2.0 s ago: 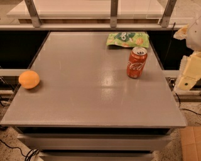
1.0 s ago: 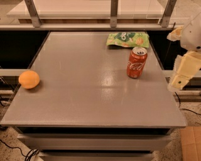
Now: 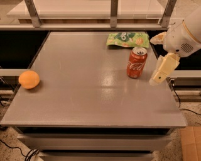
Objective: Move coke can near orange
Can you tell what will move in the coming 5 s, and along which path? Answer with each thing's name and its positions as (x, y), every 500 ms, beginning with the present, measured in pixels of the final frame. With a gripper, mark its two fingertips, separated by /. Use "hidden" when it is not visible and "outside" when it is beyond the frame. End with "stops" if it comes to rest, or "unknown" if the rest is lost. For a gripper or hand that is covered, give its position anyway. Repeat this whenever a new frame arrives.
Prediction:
red Coca-Cola can: (137, 63) (137, 63) (137, 63) (137, 63) (137, 63) (137, 62) (137, 61) (131, 56) (118, 51) (111, 50) (92, 49)
robot gripper: (152, 83)/(151, 41) (146, 80)/(148, 42) (143, 77)/(144, 43) (140, 76)/(141, 45) (137, 74)/(139, 47) (134, 69)/(136, 52) (133, 67)/(135, 53) (129, 63)/(131, 47) (118, 60)/(119, 39) (111, 60)/(112, 38) (94, 58)/(91, 36)

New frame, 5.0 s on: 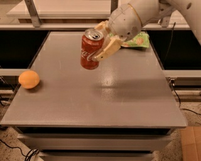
red Coca-Cola can: (92, 49) (73, 51) (62, 56) (56, 61) (51, 64) (46, 67) (43, 70) (42, 72) (41, 73) stops
robot gripper: (94, 58)/(91, 36) (76, 61)/(71, 38) (66, 65)/(60, 43) (59, 69)/(53, 47) (55, 72)/(48, 51) (50, 76)/(43, 54) (47, 78)/(40, 57) (46, 79)/(38, 59) (46, 80)/(37, 60) stops

